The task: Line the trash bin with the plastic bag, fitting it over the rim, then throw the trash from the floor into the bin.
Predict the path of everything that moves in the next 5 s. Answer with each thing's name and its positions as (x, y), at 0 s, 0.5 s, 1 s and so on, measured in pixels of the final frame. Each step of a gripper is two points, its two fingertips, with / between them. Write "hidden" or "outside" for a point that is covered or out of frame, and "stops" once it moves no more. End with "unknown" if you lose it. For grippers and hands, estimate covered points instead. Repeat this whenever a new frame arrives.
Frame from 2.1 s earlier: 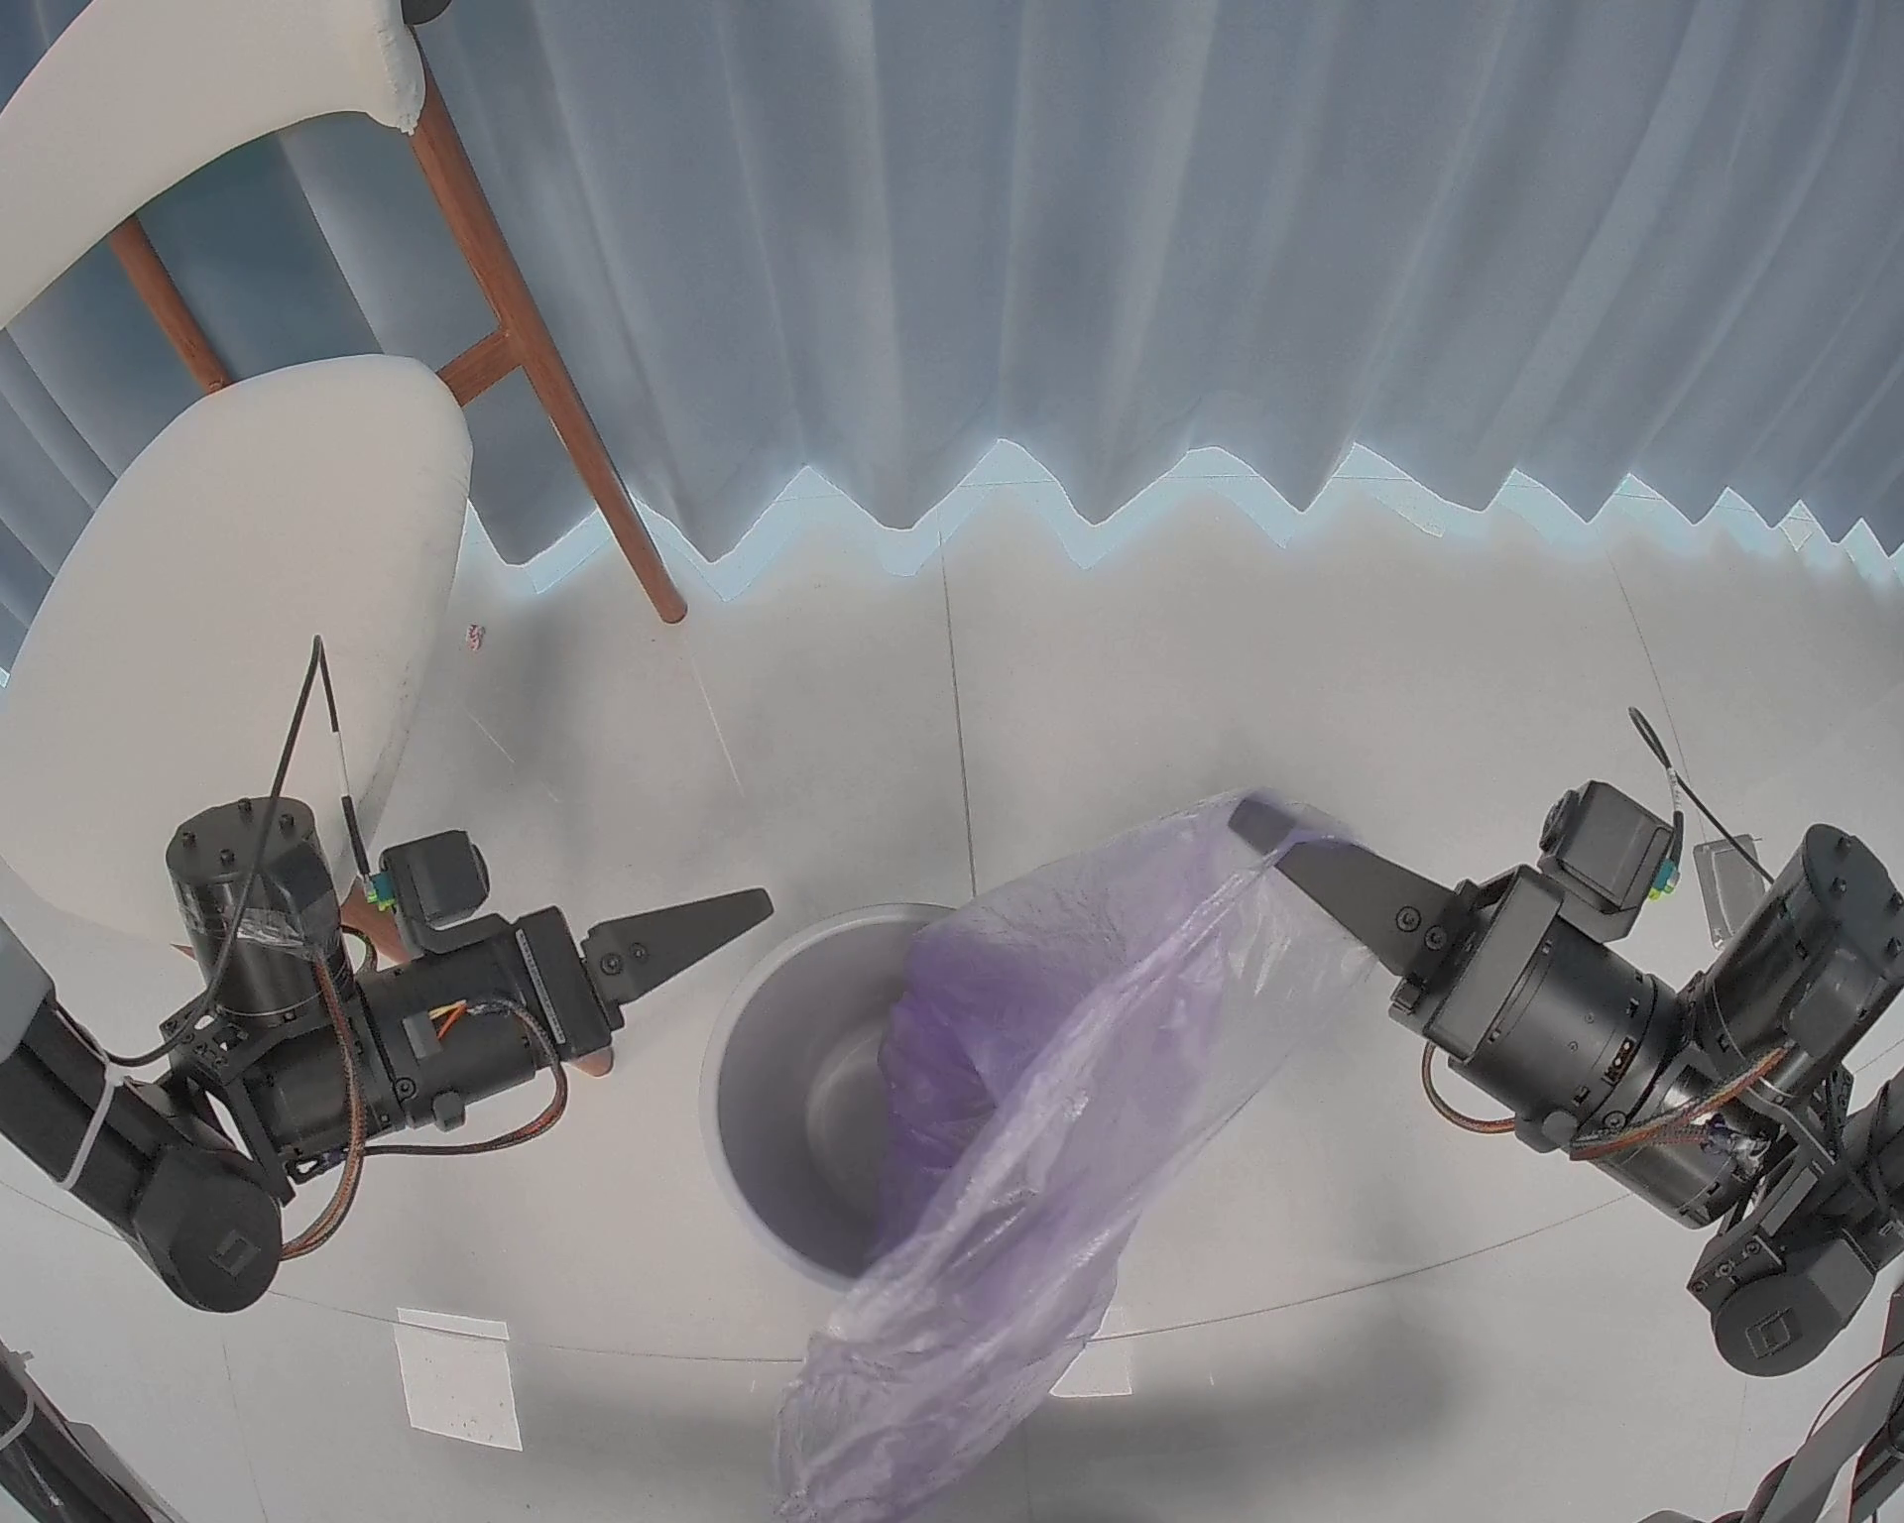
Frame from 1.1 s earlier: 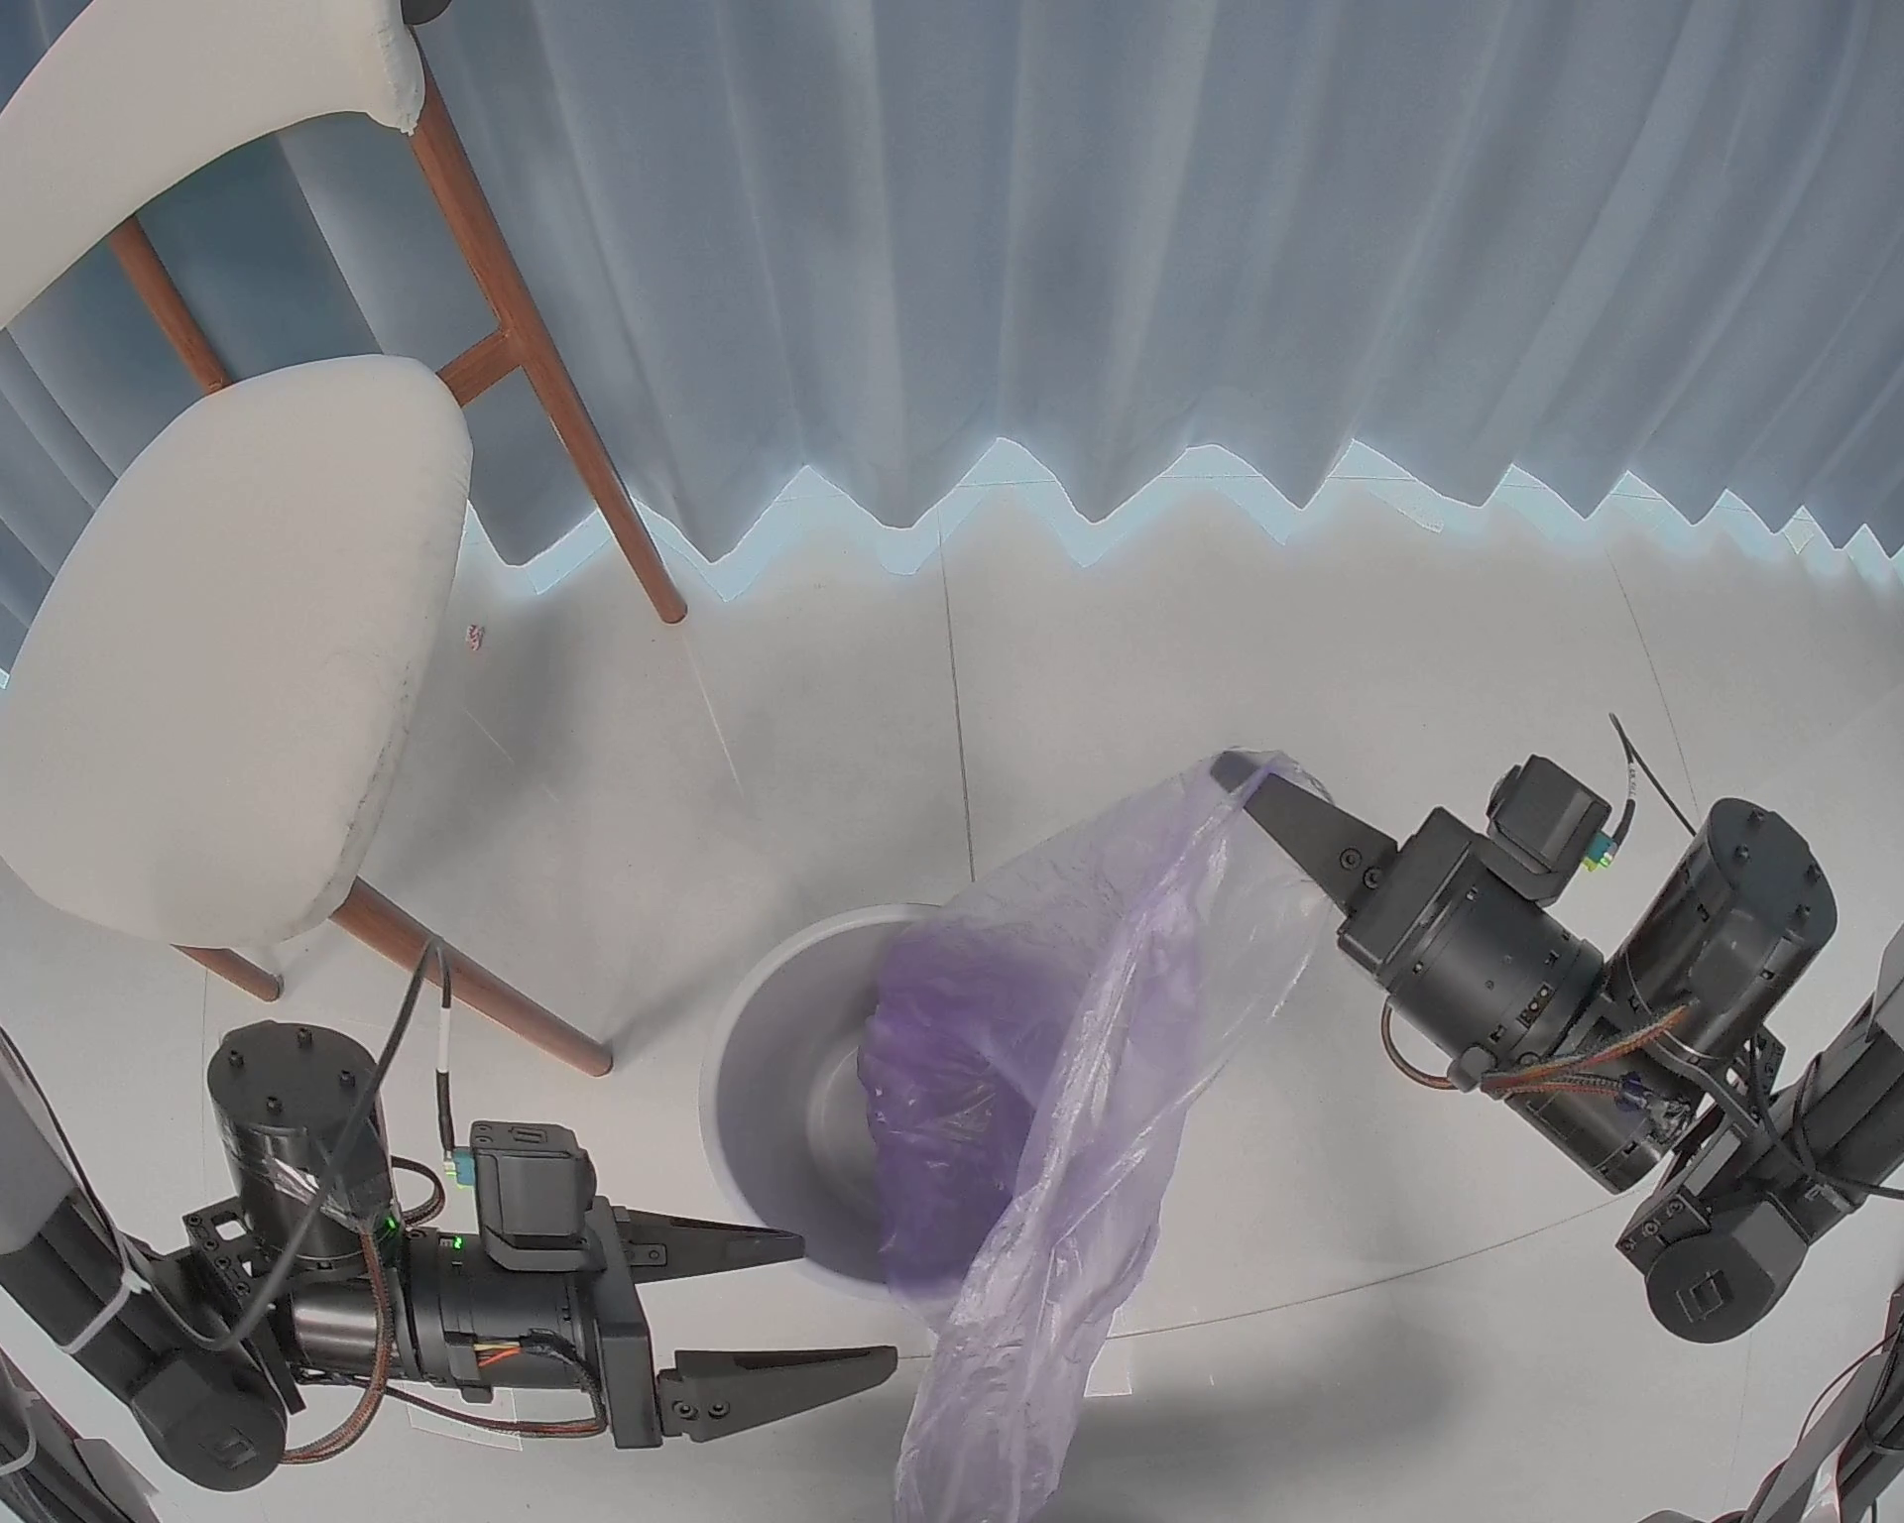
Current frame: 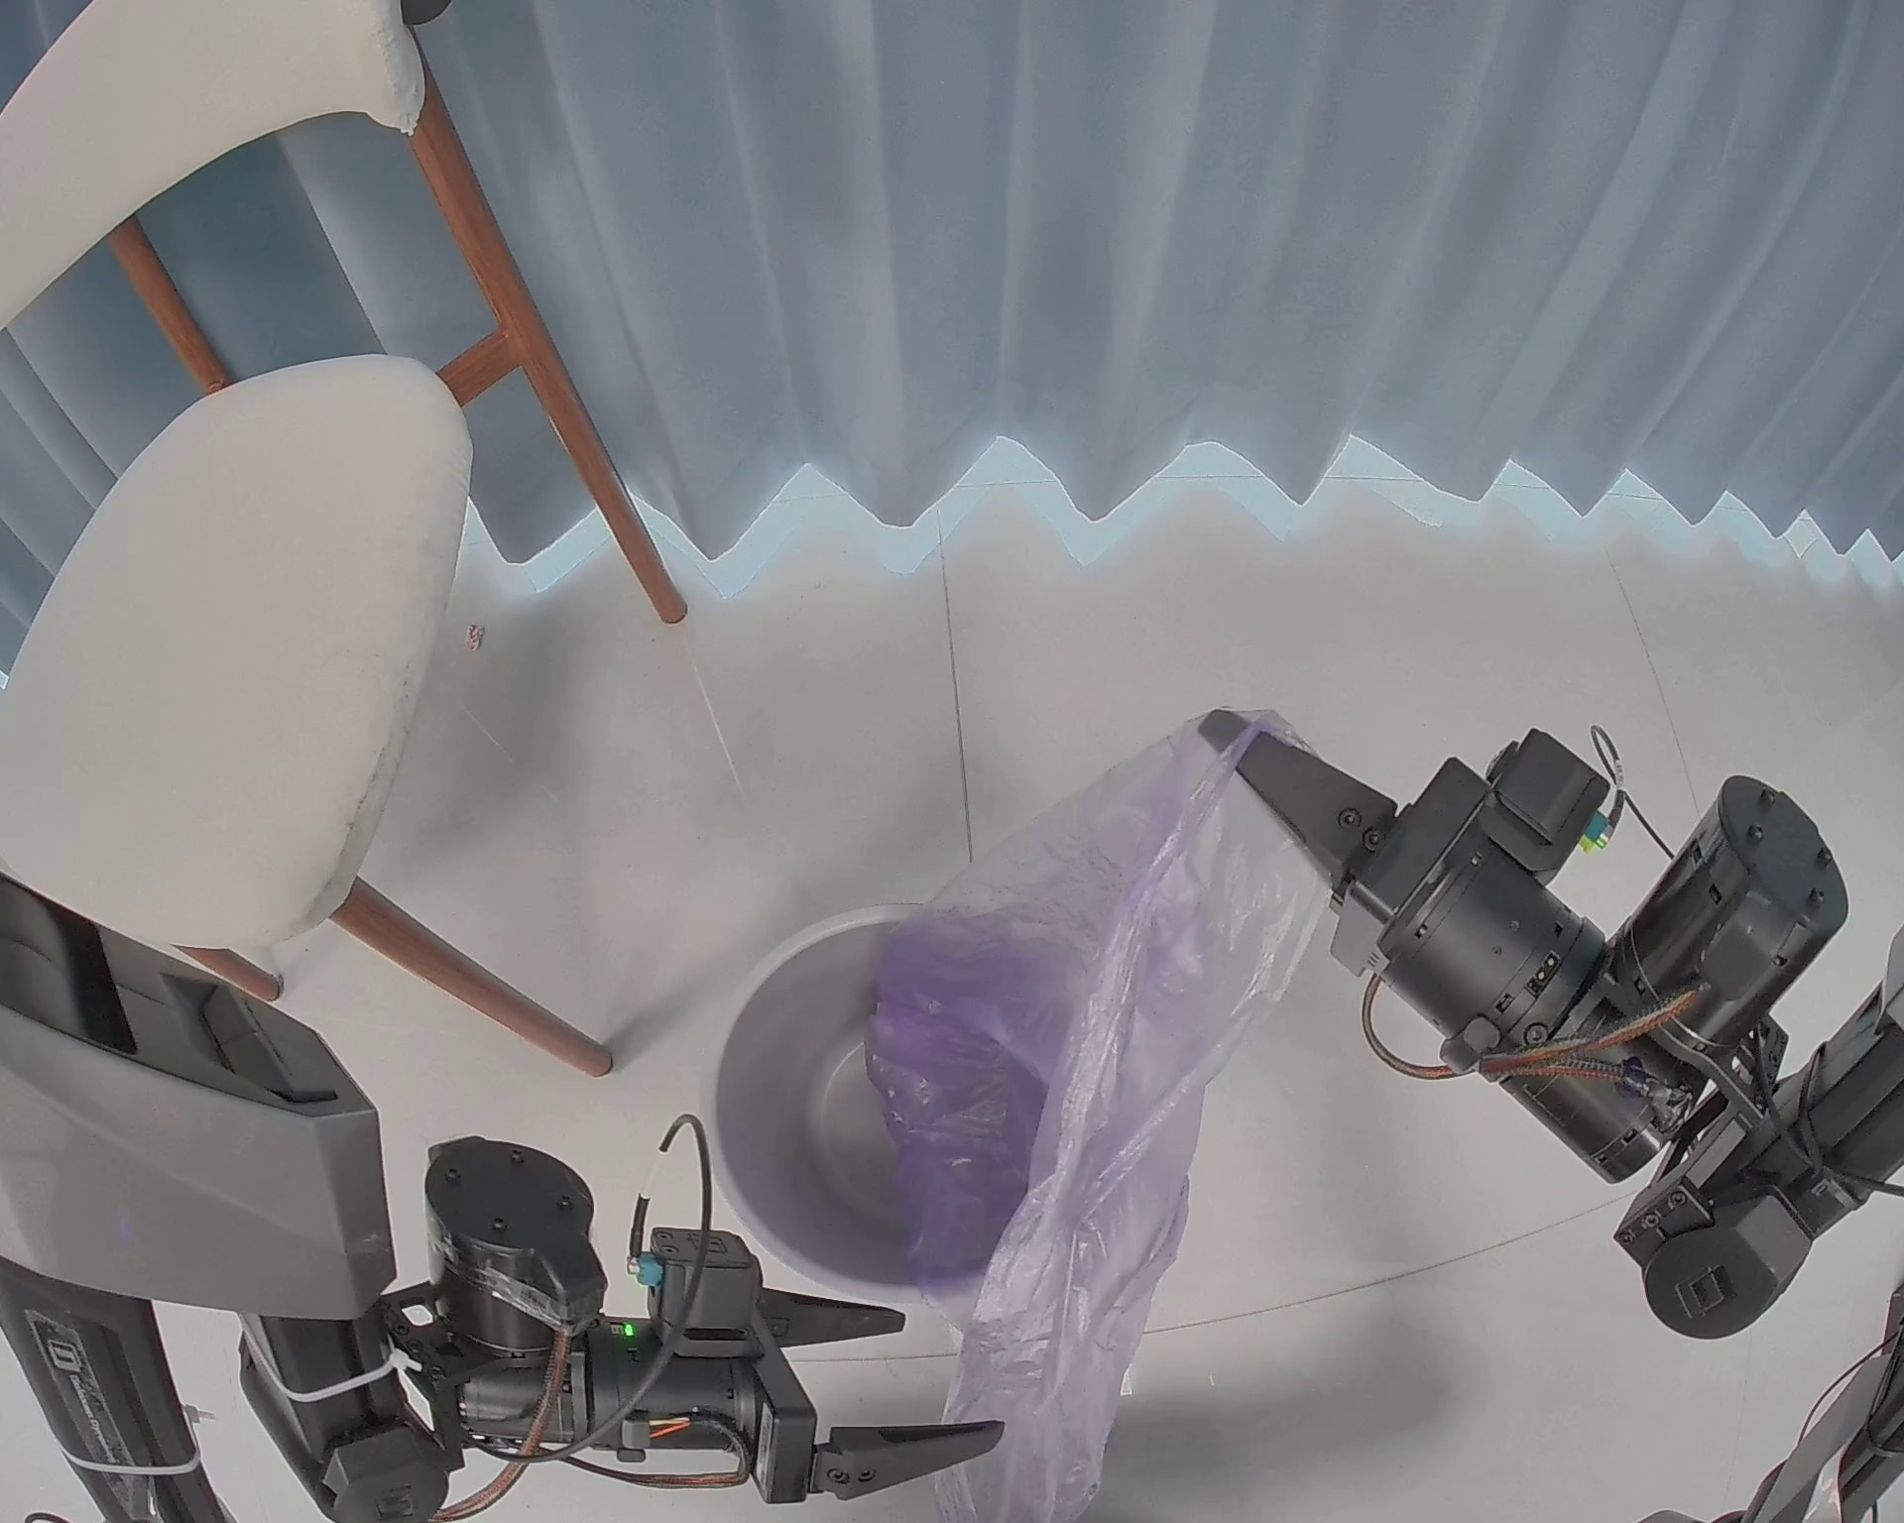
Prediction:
purple plastic bag: (1068, 1065) (1071, 1059) (1056, 1070) (1041, 1082) (1010, 1071) (954, 1029) (913, 1010) (897, 1007) (891, 1018) (887, 1036) (893, 1047)
robot's left gripper: (900, 1324)/(991, 1433) (970, 1316)/(1061, 1427) (998, 1349)/(1002, 1353) (905, 1171)/(910, 1173) (823, 1061)/(828, 1061) (778, 972)/(783, 971) (738, 949)/(743, 948) (710, 918)/(715, 915) (705, 924)/(710, 922) (709, 957)/(714, 955) (700, 968)/(705, 965)
robot's right gripper: (1218, 738)/(1219, 744) (1213, 733)/(1215, 739) (1222, 716)/(1223, 723) (1218, 762)/(1219, 768) (1195, 801)/(1198, 806) (1239, 778)/(1242, 784) (1191, 827)/(1194, 833) (1170, 829)/(1173, 834) (1164, 861)/(1168, 866) (1164, 897)/(1167, 901) (1173, 914)/(1188, 934)

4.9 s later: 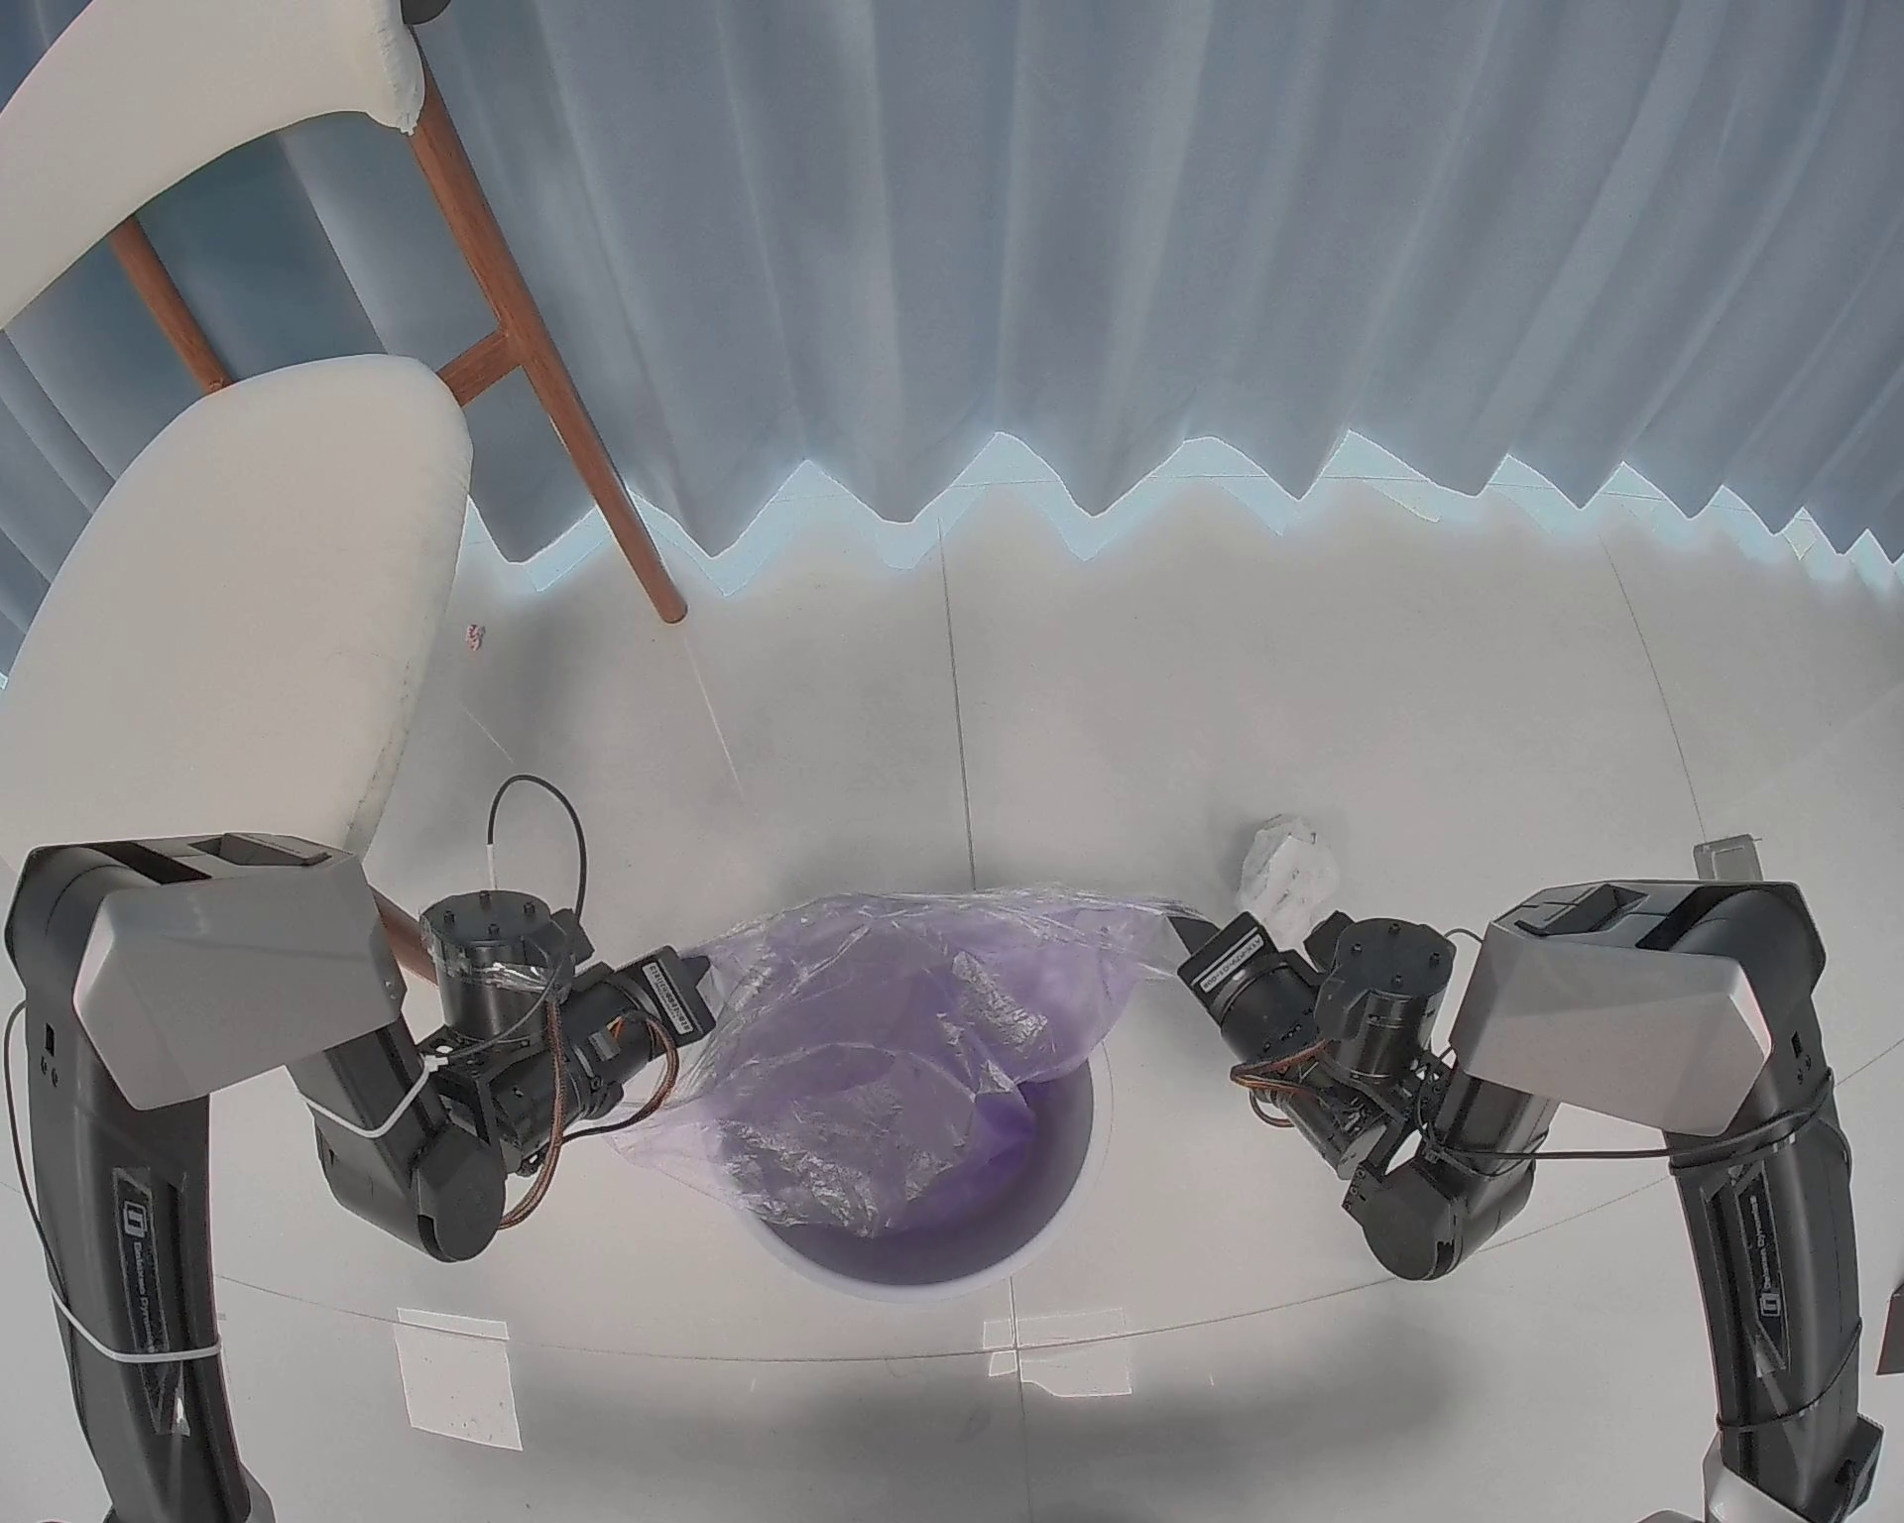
purple plastic bag: (890, 1050) (904, 1032) (908, 1034) (911, 1036) (917, 1042) (945, 1095) (935, 1157) (934, 1196) (958, 1107) stops
robot's left gripper: (699, 965)/(704, 963) (702, 984)/(707, 982) (713, 985)/(718, 983) (730, 987)/(736, 985) (732, 996)/(738, 995) (720, 993)/(725, 992) (694, 1000)/(699, 999) (709, 1040)/(715, 1039) (712, 995)/(718, 994) (704, 983)/(710, 982) (702, 982)/(708, 982)
robot's right gripper: (1177, 915)/(1181, 921) (1129, 916)/(1192, 992) (1012, 1006)/(1069, 1091) (987, 1022)/(1029, 1125) (1011, 1103)/(1014, 1107) (1103, 1269)/(1108, 1270) (1123, 1430)/(1130, 1428) (1113, 1410)/(1144, 1401) (1088, 1381)/(1208, 1352) (1110, 1187)/(1220, 1189) (1143, 1042)/(1245, 1065)

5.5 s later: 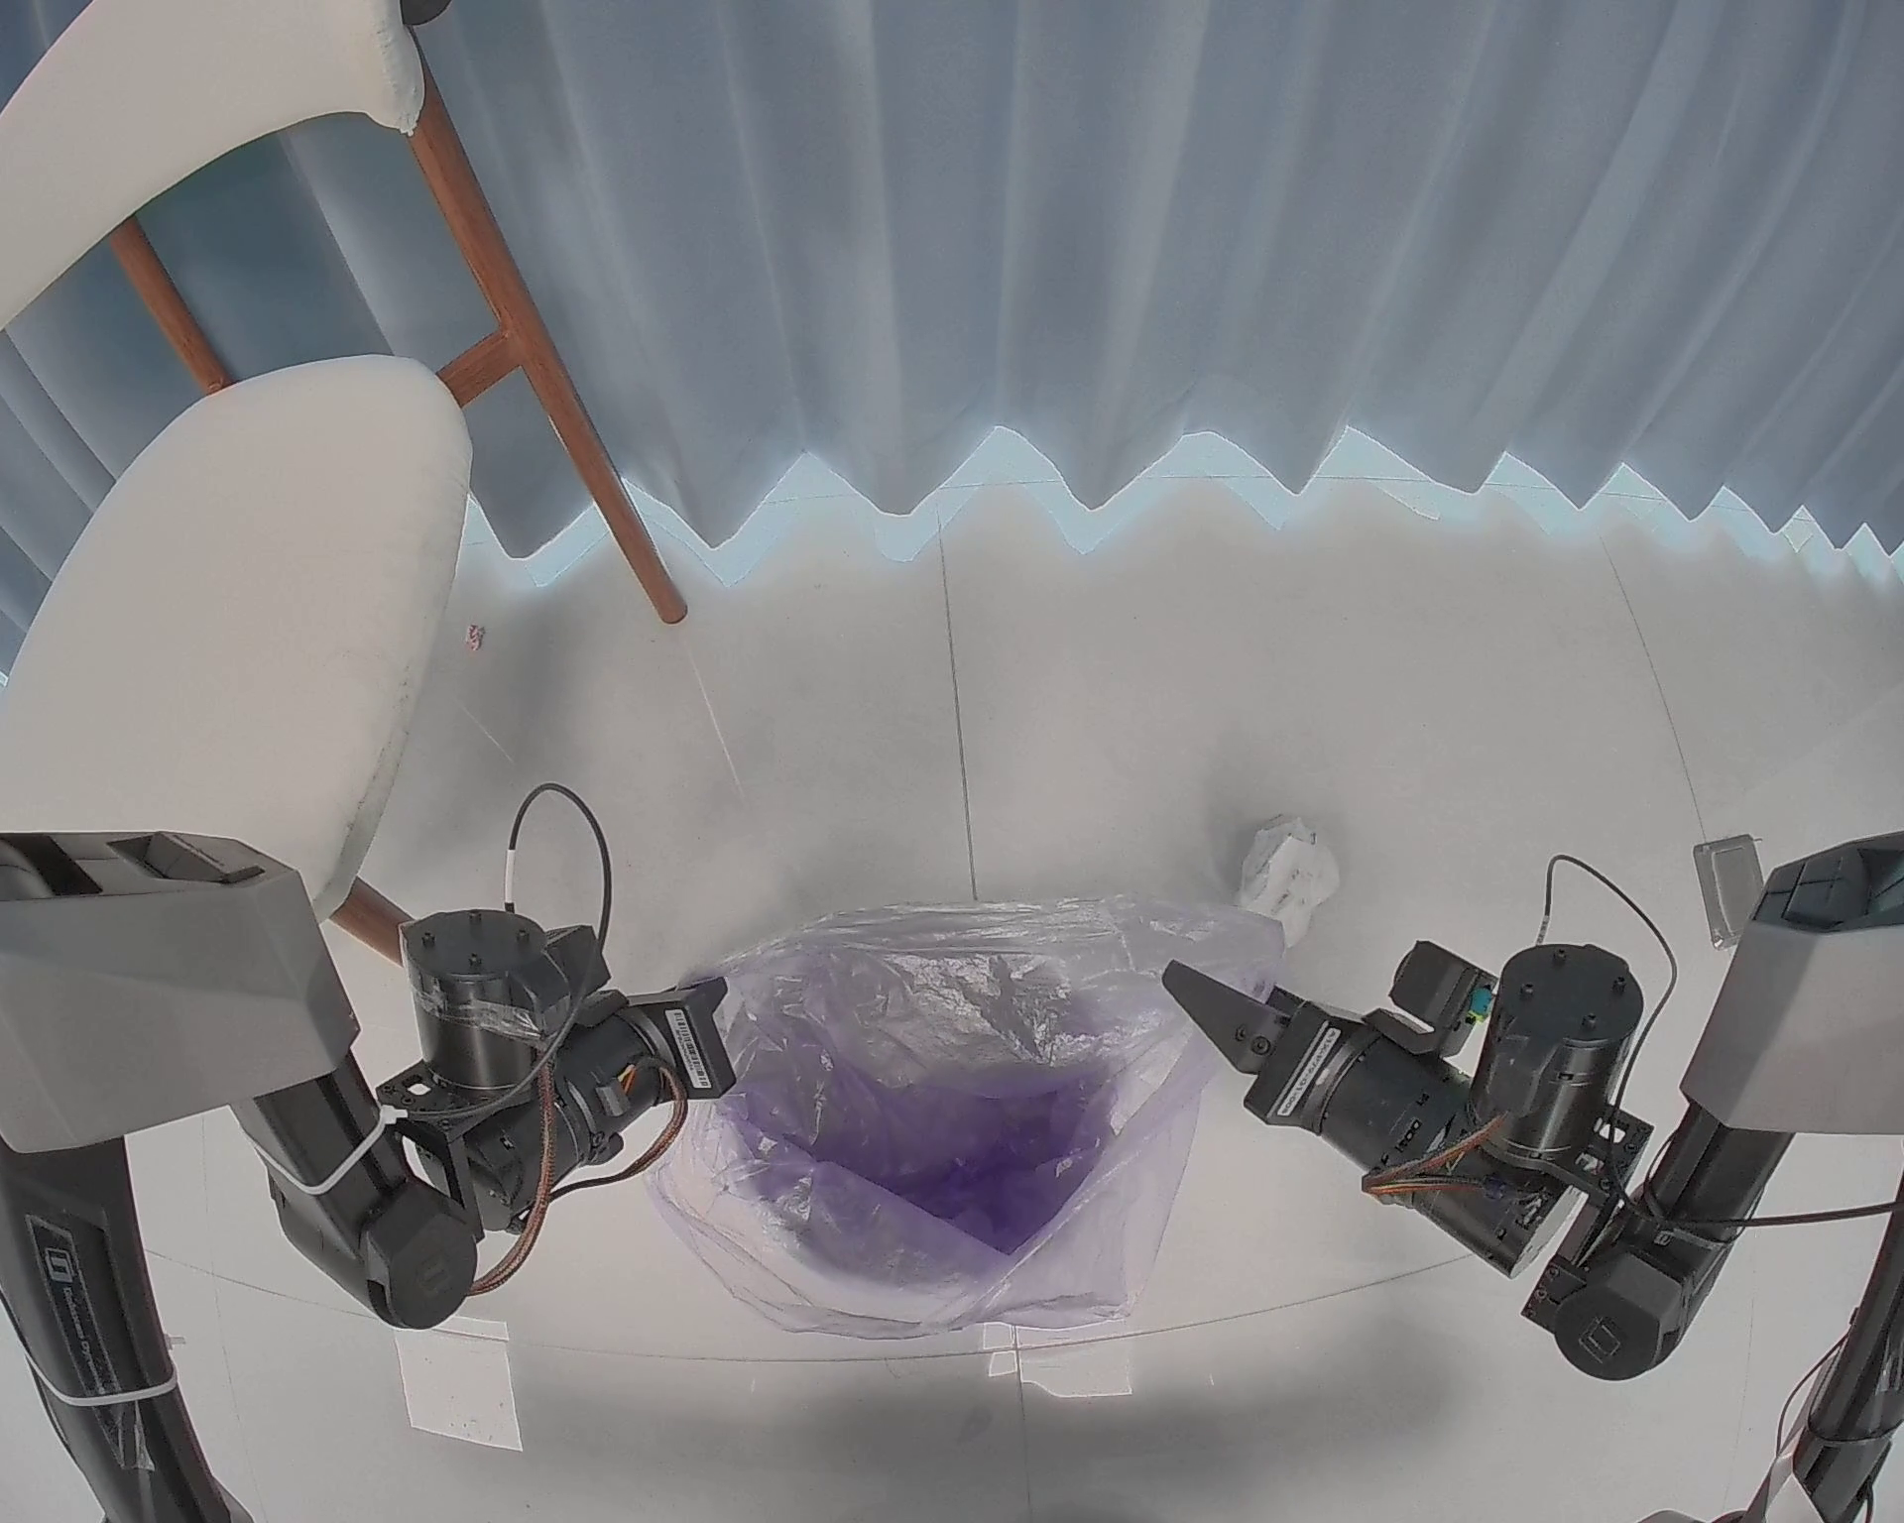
purple plastic bag: (955, 1104) (944, 1090) (932, 1019) (939, 1015) (933, 1040) (929, 1021) (928, 1016) (928, 1030) stops
robot's left gripper: (714, 985)/(721, 984) (698, 959)/(704, 958) (703, 923)/(708, 921) (689, 966)/(694, 963) (684, 988)/(688, 986) (684, 952)/(689, 949) (685, 966)/(689, 963) (689, 989)/(694, 987) (672, 998)/(710, 978) (626, 969)/(726, 915) (601, 870)/(726, 863)
robot's right gripper: (1178, 980)/(1261, 1002) (1206, 1006)/(1212, 1008) (1216, 855)/(1220, 860) (1213, 886)/(1216, 890) (1190, 958)/(1194, 963) (1187, 920)/(1191, 924) (1190, 916)/(1194, 920) (1188, 970)/(1192, 974) (1161, 976)/(1209, 1013) (1150, 961)/(1233, 1027) (1176, 887)/(1255, 961)

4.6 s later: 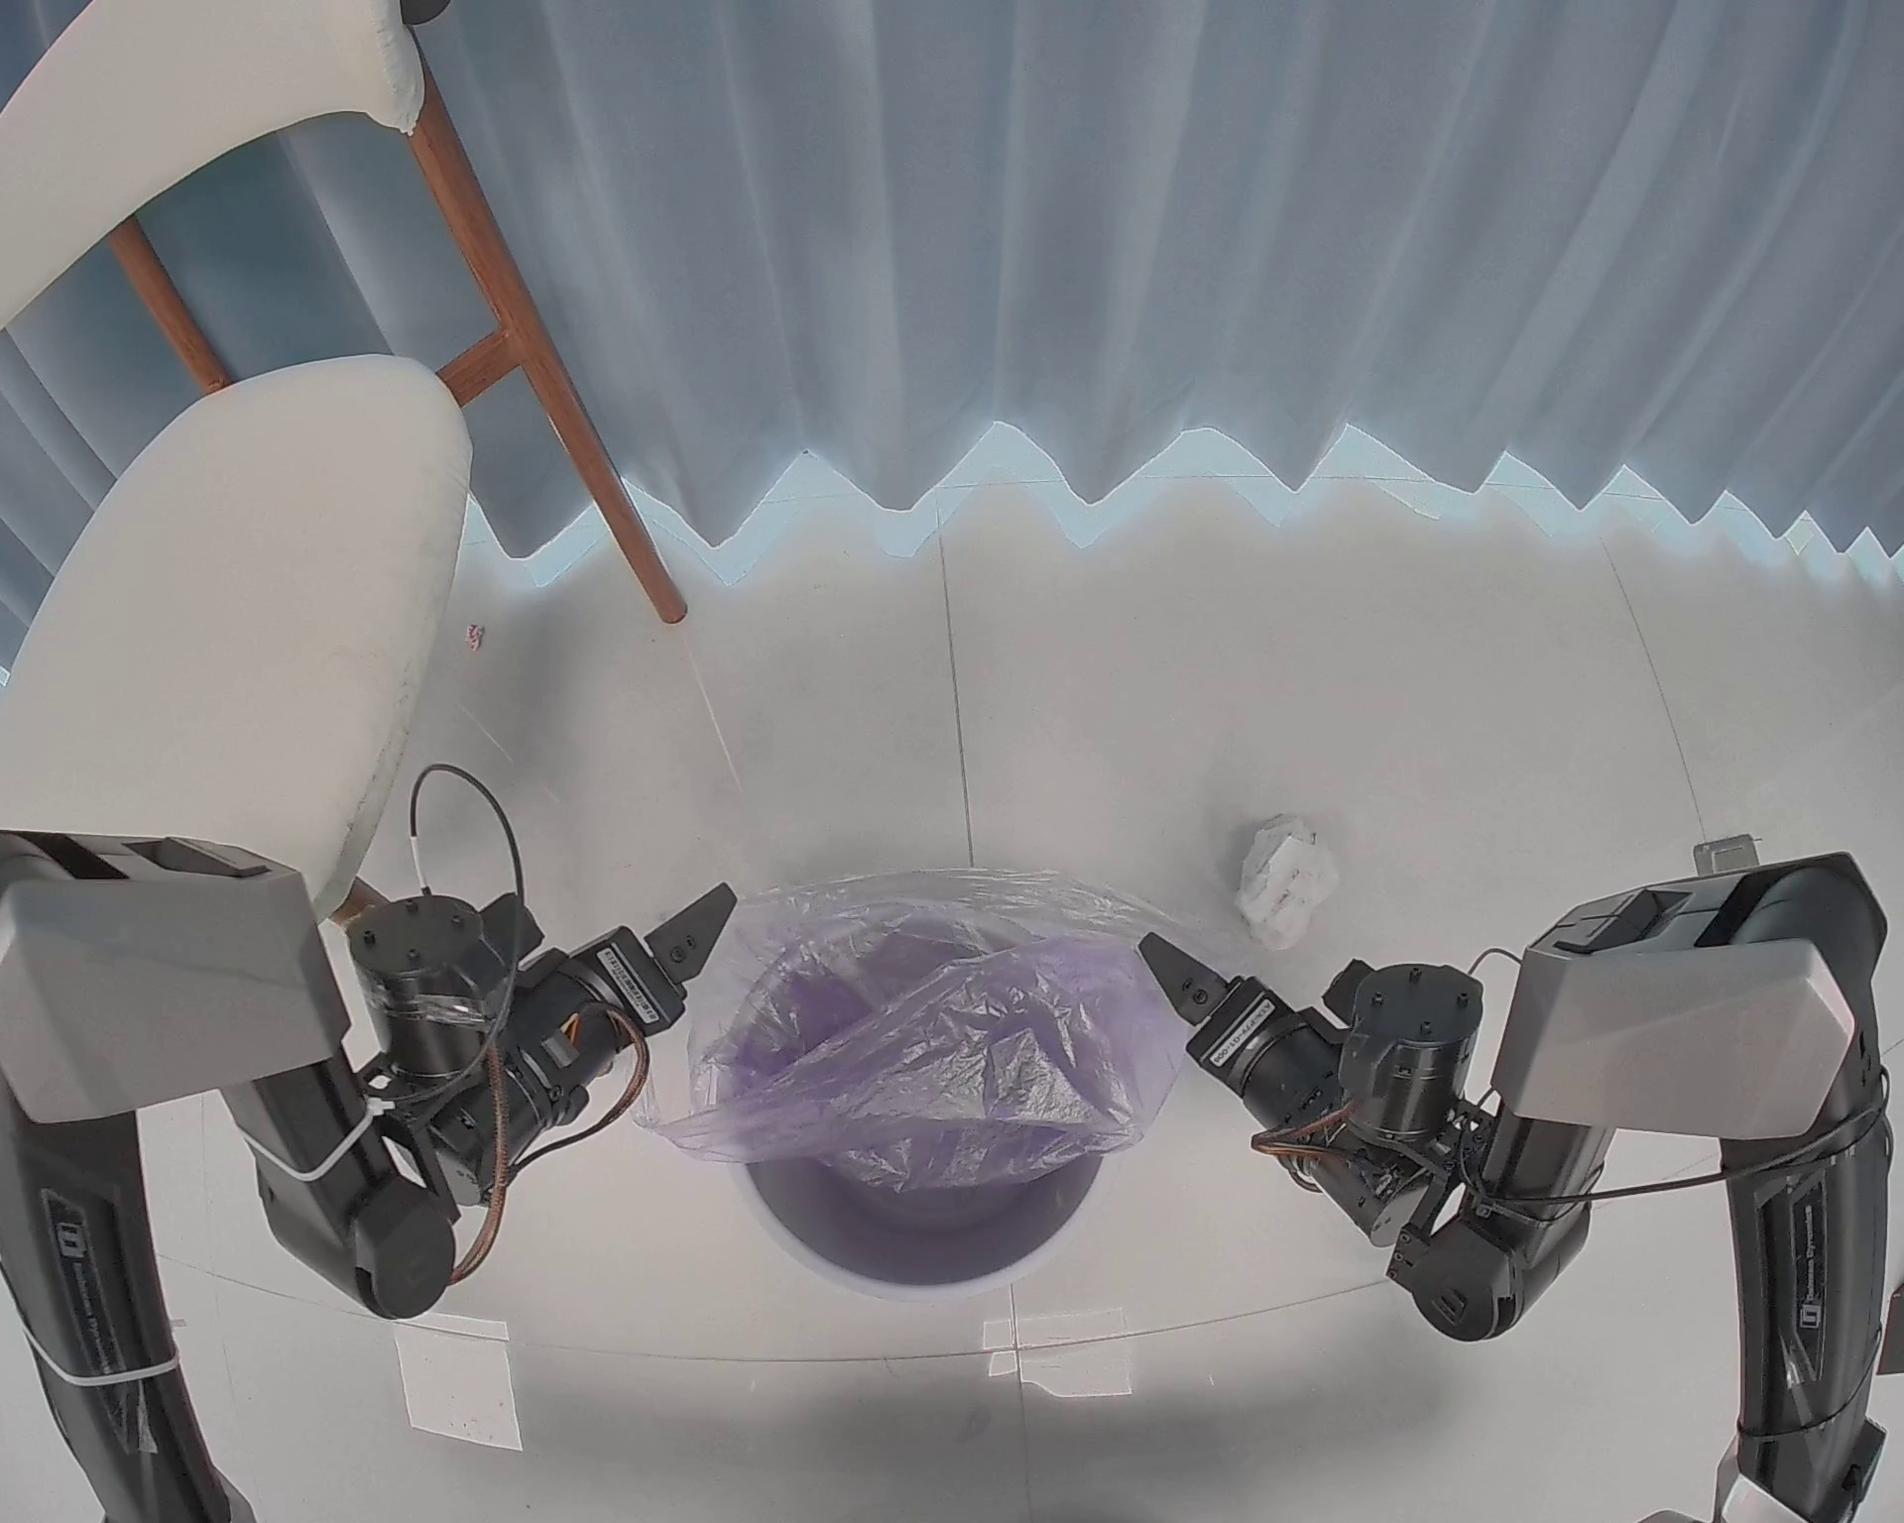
purple plastic bag: (922, 1032) (919, 1029) (920, 1029) (923, 1029) (929, 1027) (931, 1026) (921, 1006) (918, 1016) (914, 1045) (905, 1072) (898, 1084)
robot's left gripper: (622, 949)/(725, 898) (620, 847)/(747, 859) (679, 799)/(762, 763) (729, 965)/(843, 1026) (797, 1066)/(883, 1114) (837, 1094)/(843, 1097) (815, 1085)/(821, 1089) (812, 1137)/(818, 1142) (832, 1279)/(837, 1284) (834, 1376)/(839, 1382) (835, 1410)/(840, 1416)
robot's right gripper: (1153, 950)/(1235, 1016) (1185, 860)/(1264, 934) (1179, 815)/(1262, 869) (1224, 744)/(1296, 800) (1222, 752)/(1295, 805) (1209, 782)/(1286, 830) (1186, 817)/(1272, 854) (1175, 830)/(1265, 864) (1159, 848)/(1253, 880) (1149, 863)/(1246, 893) (1147, 871)/(1244, 900)

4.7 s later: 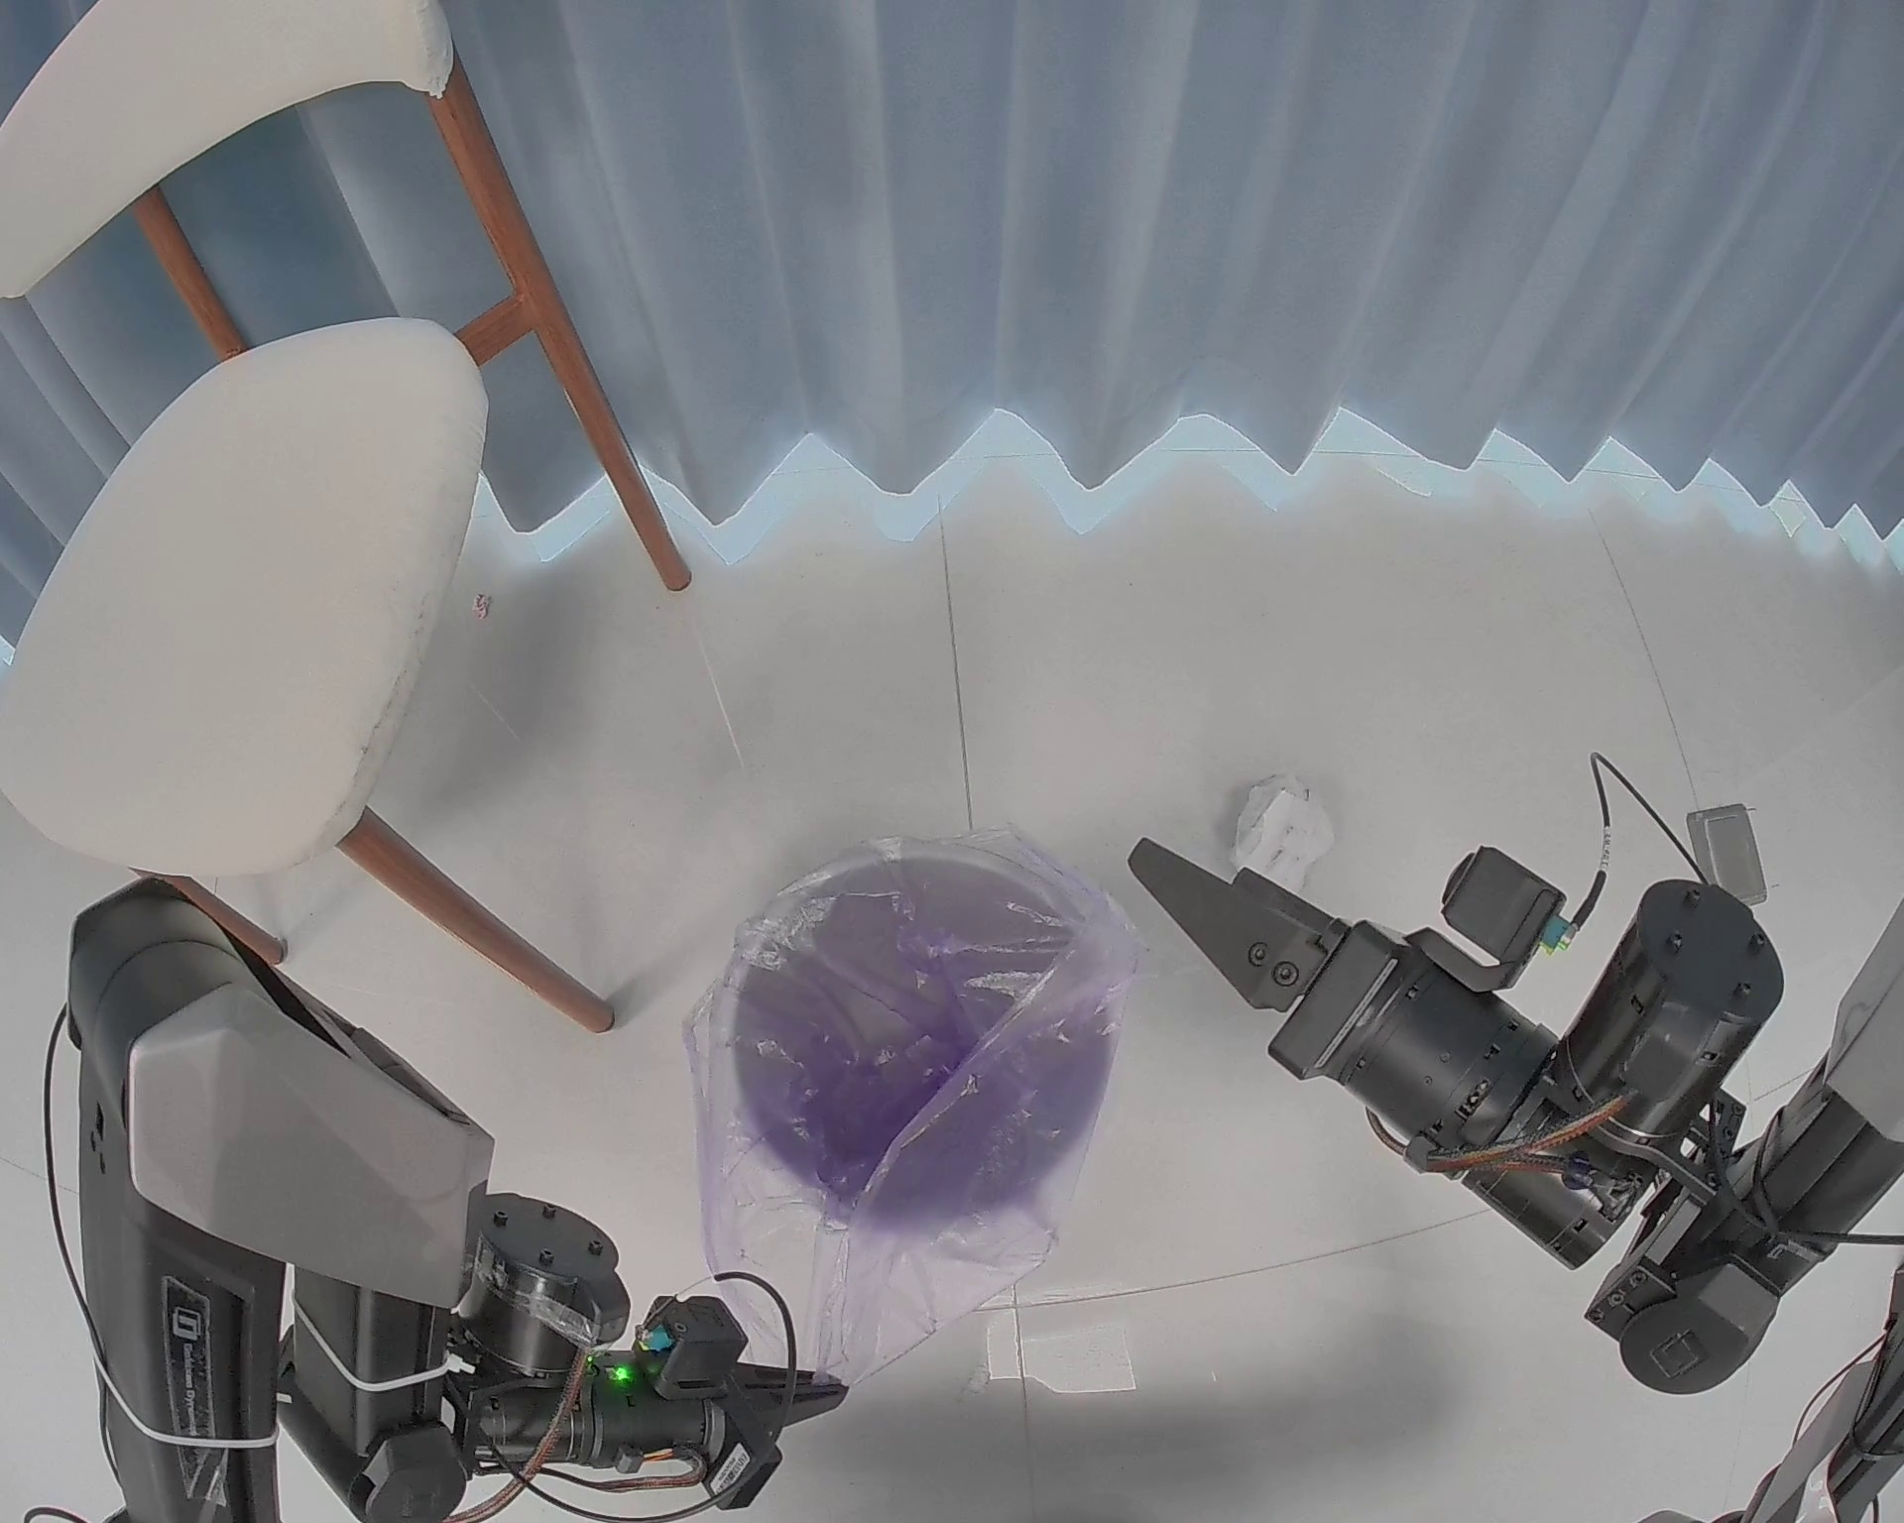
robot's left gripper: (834, 1389)/(838, 1395) (829, 1405)/(834, 1411) (795, 1408)/(799, 1414) (767, 1353)/(847, 1481) (747, 1227)/(831, 1384) (673, 972)/(795, 1170) (628, 845)/(800, 989) (540, 615)/(731, 653) (486, 579)/(655, 590) (498, 618)/(671, 647) (515, 654)/(689, 707)
robot's right gripper: (1148, 866)/(1245, 895) (1145, 875)/(1243, 903) (1142, 875)/(1240, 903) (1146, 874)/(1241, 907) (1099, 1007)/(1209, 1039) (980, 1018)/(1124, 1076) (944, 1018)/(1105, 1074) (933, 1055)/(1098, 1105) (888, 1082)/(1043, 1127) (887, 1069)/(1032, 1115) (902, 1075)/(1012, 1111)

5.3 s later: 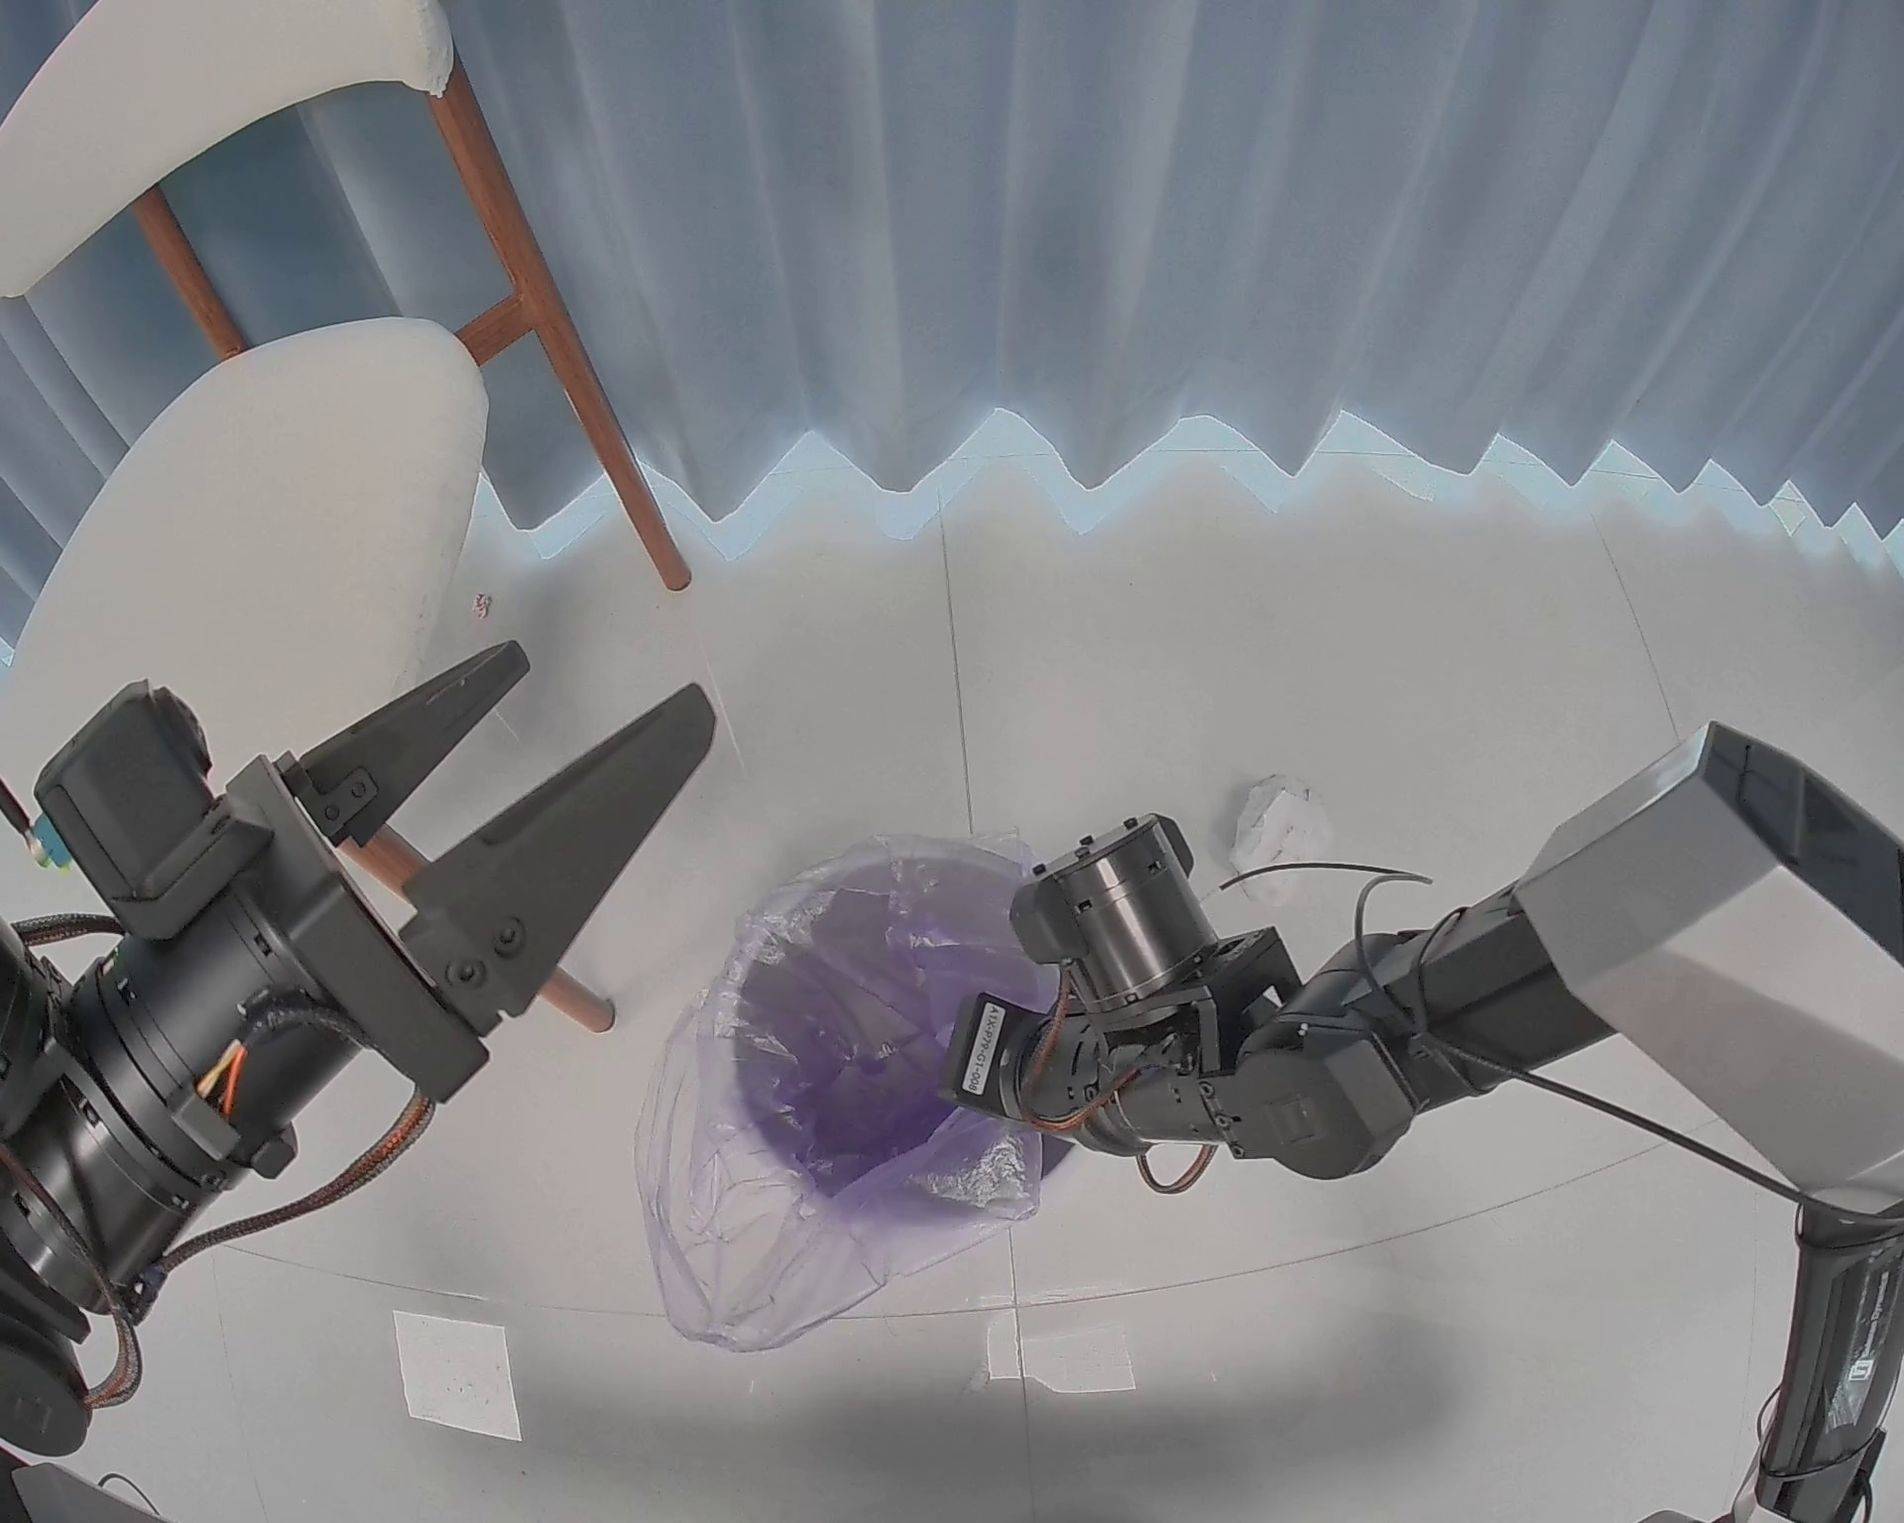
purple plastic bag: (869, 1077) (896, 1069) (923, 1061) stops
robot's left gripper: (517, 659)/(691, 714) (523, 680)/(702, 751) (535, 710)/(718, 797) (549, 736)/(737, 835) (568, 663)/(717, 652) (721, 772)/(803, 658) (825, 698)/(985, 668) (1155, 695)/(1507, 795) (655, 861)/(622, 808) (664, 1098)/(709, 1148) (828, 1161)/(933, 1129)
robot's right gripper: (963, 1082)/(972, 1085) (1029, 1093)/(1038, 1096) (1107, 1159)/(1115, 1162) (1083, 1170)/(1163, 1197) (1070, 1177)/(1183, 1237) (1177, 1091)/(1247, 1170) outside/(965, 1515) outside (1726, 1469)/(1363, 1440) (1839, 823)/(1572, 972) (1583, 609)/(1518, 762)

